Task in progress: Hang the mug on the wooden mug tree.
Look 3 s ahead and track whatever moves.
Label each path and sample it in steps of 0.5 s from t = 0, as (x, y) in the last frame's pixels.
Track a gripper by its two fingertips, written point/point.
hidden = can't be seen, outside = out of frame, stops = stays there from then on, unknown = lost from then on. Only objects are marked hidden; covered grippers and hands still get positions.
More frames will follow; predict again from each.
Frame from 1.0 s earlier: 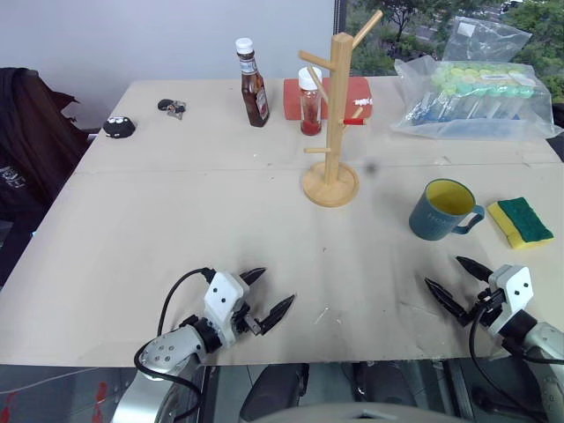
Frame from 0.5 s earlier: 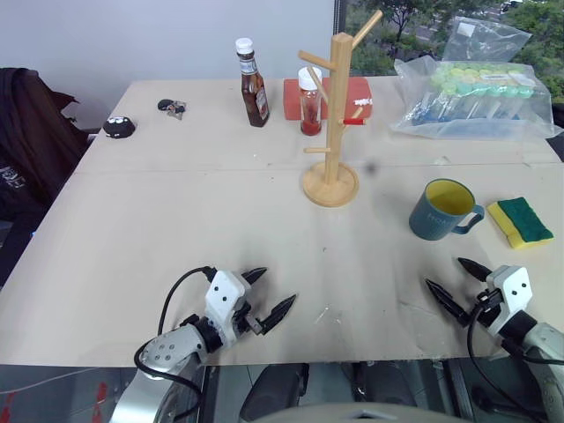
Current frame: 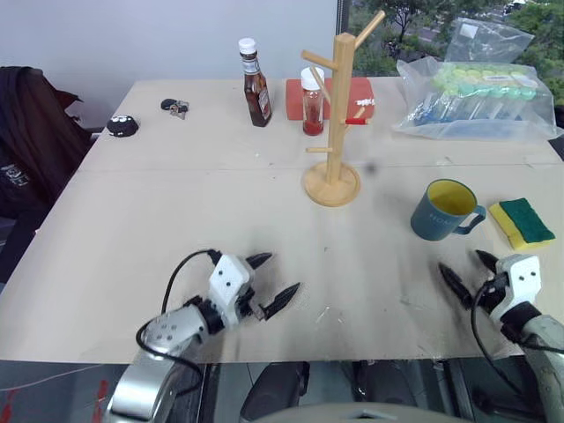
blue mug with yellow interior: (444, 210) (444, 210) (443, 211) (441, 199) (383, 162) (356, 144) (351, 152)
left gripper: (272, 254)/(300, 283) (317, 222)/(338, 263) (314, 224)/(339, 262) (304, 218)/(335, 250) (272, 180)/(313, 206) (276, 182)/(316, 211) (272, 175)/(315, 204)
right gripper: (439, 263)/(476, 250) (457, 221)/(503, 218) (458, 221)/(488, 211) (460, 205)/(473, 193) (398, 138)/(401, 127) (370, 120)/(373, 108) (355, 130)/(369, 97)

